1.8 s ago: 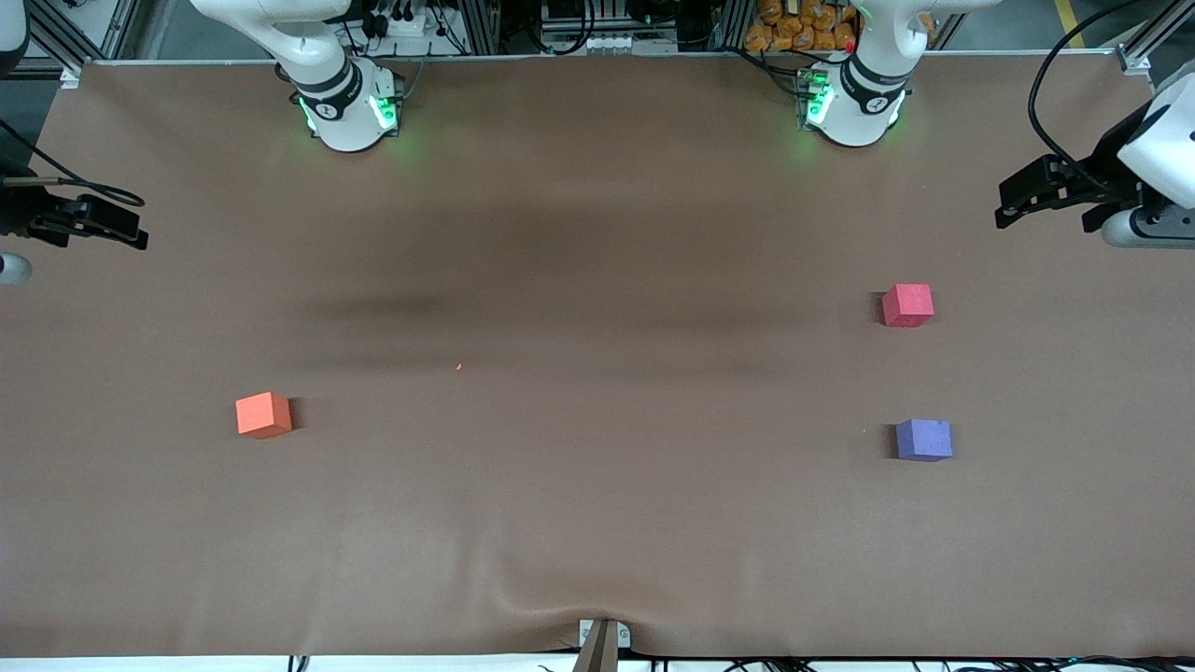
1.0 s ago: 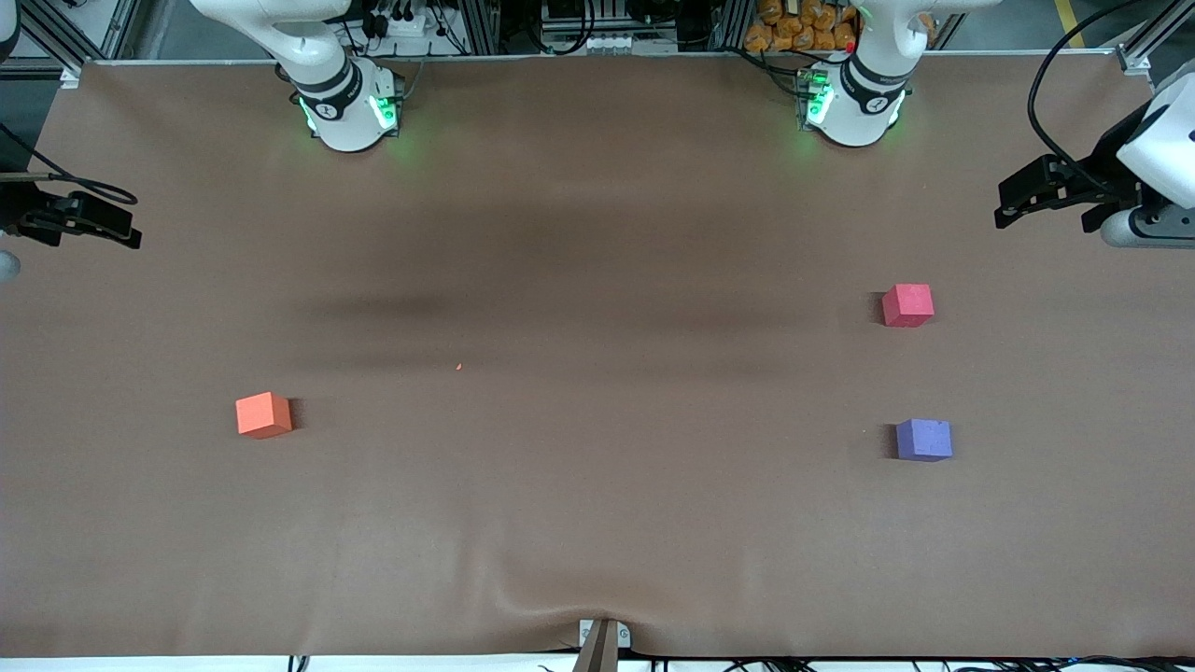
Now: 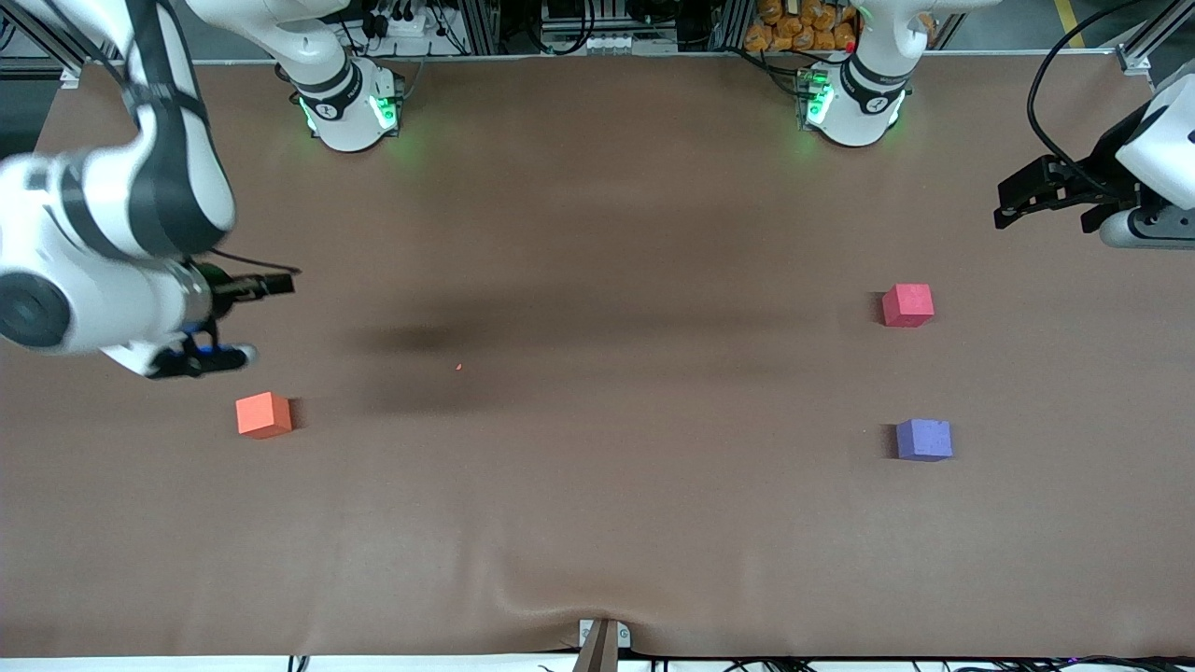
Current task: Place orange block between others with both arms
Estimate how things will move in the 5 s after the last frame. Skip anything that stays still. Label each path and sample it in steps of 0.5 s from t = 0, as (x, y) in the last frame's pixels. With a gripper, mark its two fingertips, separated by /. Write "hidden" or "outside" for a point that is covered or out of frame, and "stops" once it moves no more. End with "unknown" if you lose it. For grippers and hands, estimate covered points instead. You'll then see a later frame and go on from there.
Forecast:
orange block: (263, 414) (263, 414) (263, 414) (263, 414) (264, 415) (265, 416) (269, 416) (307, 429) (414, 417) (510, 399) (569, 371)
robot's right gripper: (227, 292)/(287, 284) (270, 343)/(321, 339) (245, 362)/(295, 353) (232, 395)/(283, 379) (225, 414)/(274, 395) (230, 422)/(279, 403) (252, 418)/(281, 408) (294, 430)/(319, 422) (398, 420)/(421, 412) (501, 397)/(527, 394) (561, 363)/(588, 361)

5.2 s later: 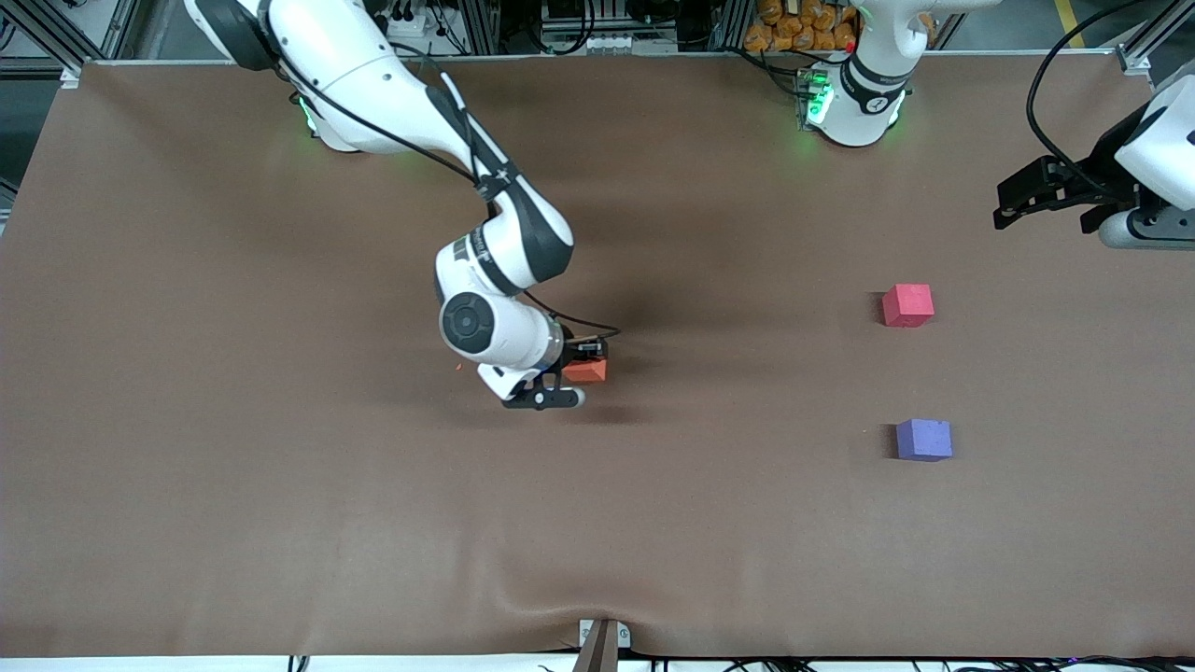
robot's left gripper: (999, 223)/(1079, 225) (999, 223)/(1079, 225) (999, 223)/(1079, 225) (999, 223)/(1079, 225) (999, 223)/(1079, 225) (1000, 223)/(1080, 225) (1000, 223)/(1079, 225) (997, 227)/(1077, 230) (968, 266)/(1042, 272) (864, 265)/(935, 283) (835, 261)/(906, 282)
robot's right gripper: (572, 356)/(599, 354) (589, 348)/(616, 346) (575, 350)/(622, 349) (537, 367)/(585, 369) (427, 365)/(483, 369) (352, 353)/(415, 358) (165, 298)/(233, 304) (69, 261)/(143, 264) (34, 235)/(116, 241) (36, 216)/(114, 219) (45, 215)/(121, 218)

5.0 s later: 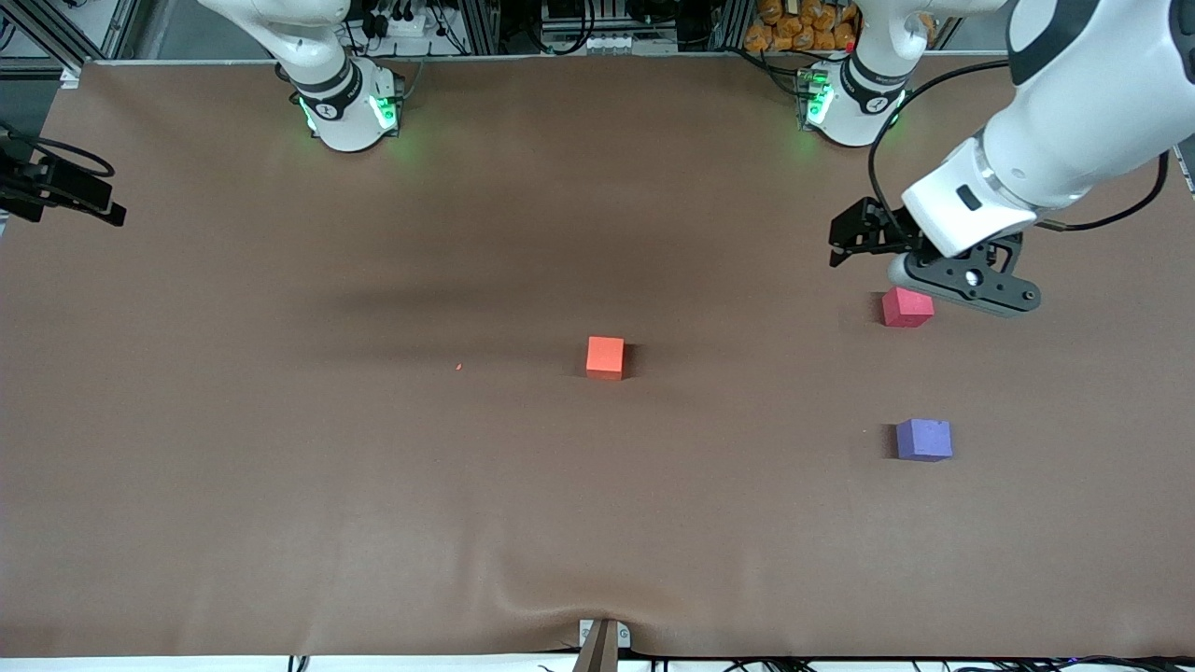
robot's left gripper: (836, 261)/(906, 282) (841, 269)/(912, 289) (819, 258)/(886, 281) (700, 213)/(761, 249) (648, 184)/(702, 224) (631, 195)/(673, 233) (658, 225)/(697, 261) (643, 217)/(685, 252) (619, 236)/(669, 262) (599, 302)/(650, 321) (567, 316)/(616, 332)
robot's right gripper: (45, 215)/(121, 218) (49, 216)/(125, 220) (46, 215)/(122, 220) (59, 213)/(134, 215) (64, 213)/(138, 214) (69, 212)/(143, 213) (69, 212)/(143, 212) (71, 211)/(145, 211) (84, 214)/(158, 213) (97, 225)/(169, 224) (95, 227)/(166, 227)

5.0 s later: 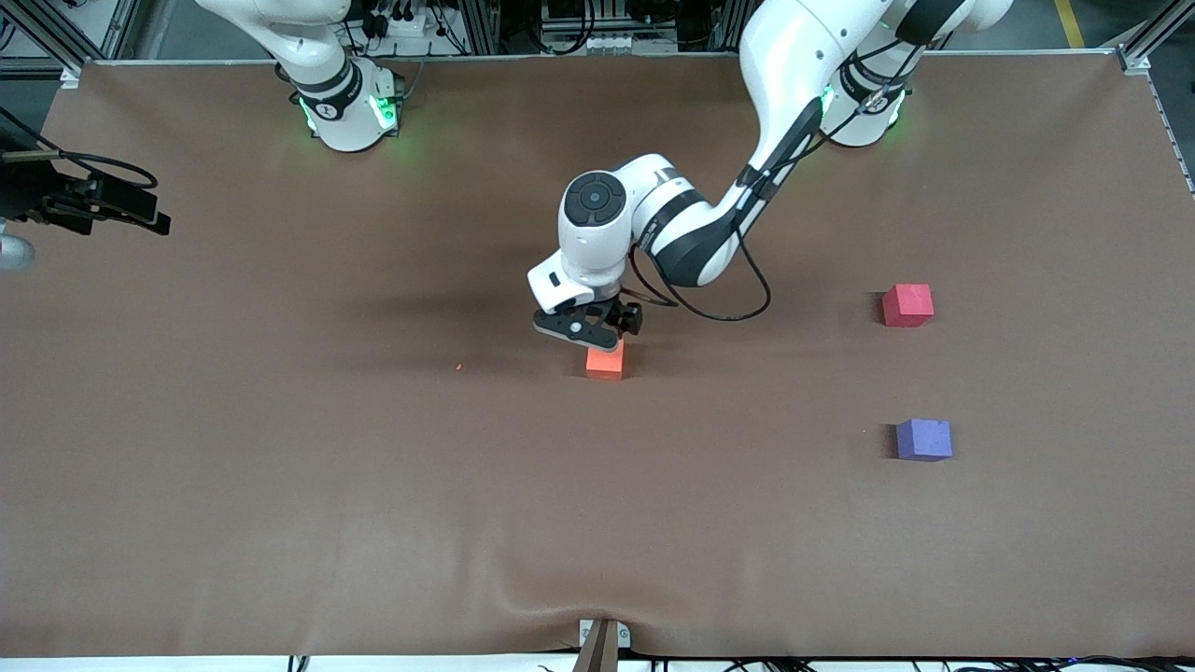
orange block: (605, 357) (605, 357) (605, 357) (605, 357) (605, 357) (606, 357) (608, 358) (657, 372) (759, 399) (860, 427) (902, 389)
robot's left gripper: (567, 316)/(616, 332) (570, 329)/(621, 339) (606, 353)/(656, 353) (584, 354)/(635, 352) (582, 353)/(631, 352) (582, 353)/(629, 352) (588, 355)/(619, 354) (611, 367)/(640, 365) (714, 408)/(744, 401) (843, 425)/(873, 418) (878, 382)/(909, 376)
robot's right gripper: (95, 227)/(166, 227) (72, 226)/(146, 229) (63, 225)/(138, 230) (53, 224)/(127, 230) (46, 223)/(121, 230) stops

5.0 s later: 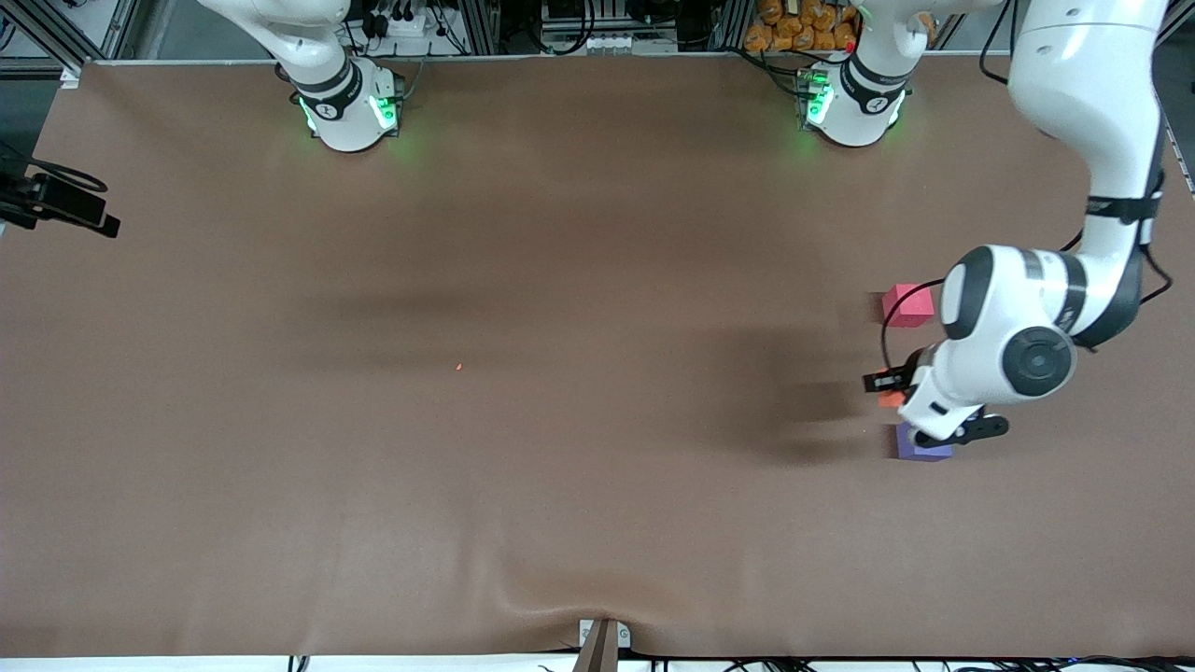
orange block: (902, 388) (940, 384) (943, 382) (927, 381) (914, 381) stops
robot's left gripper: (879, 381)/(909, 375) (946, 370)/(976, 367) (916, 377)/(944, 373) (909, 376)/(936, 371) (895, 379)/(922, 374) (895, 380)/(921, 375) (895, 378)/(922, 373) (888, 378)/(931, 370) (891, 385)/(938, 376) (905, 386)/(956, 378) (904, 385)/(963, 381)
robot's right gripper: (40, 222)/(115, 230) (1, 211)/(84, 222) (8, 213)/(90, 224) (29, 231)/(107, 241) stops

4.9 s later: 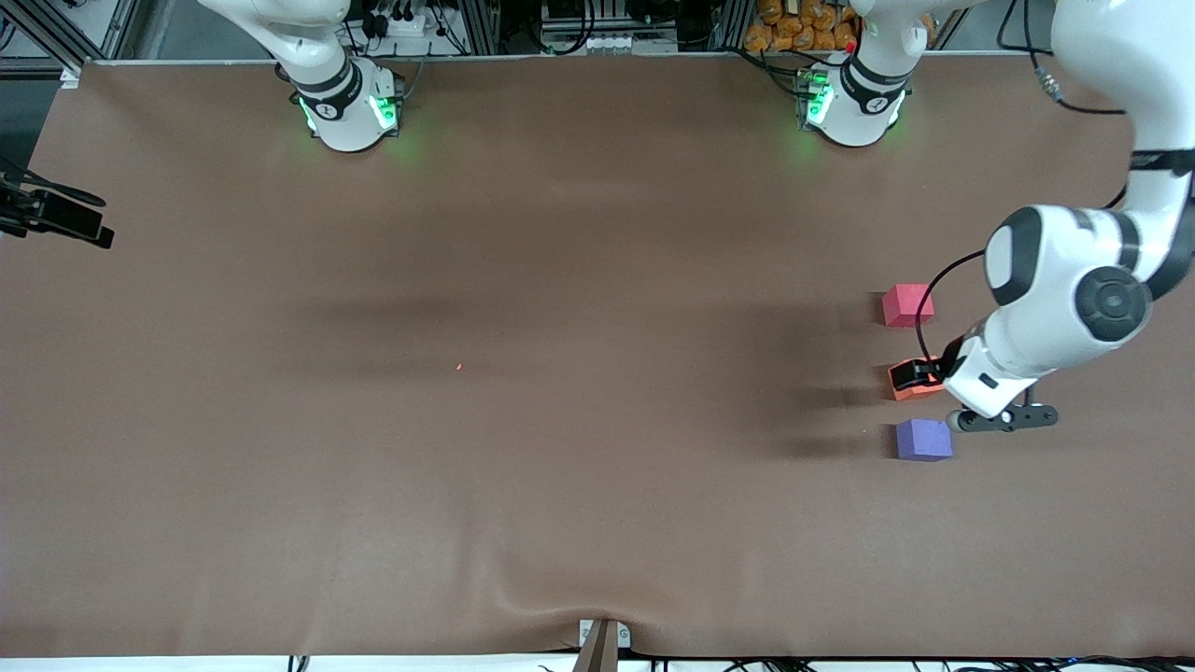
robot's left gripper: (900, 386)/(957, 381) (889, 374)/(951, 374) (910, 337)/(980, 340) (974, 301)/(1051, 312) (1008, 223)/(1098, 232) (1029, 204)/(1121, 216) (1028, 202)/(1120, 217) (994, 208)/(1077, 226) (1004, 219)/(1088, 231) (1006, 218)/(1091, 228) (1000, 219)/(1083, 221)
robot's right gripper: (30, 230)/(108, 240) (38, 226)/(115, 237) (50, 226)/(128, 235) (32, 228)/(111, 240) (18, 234)/(96, 247) (50, 253)/(127, 263) stops

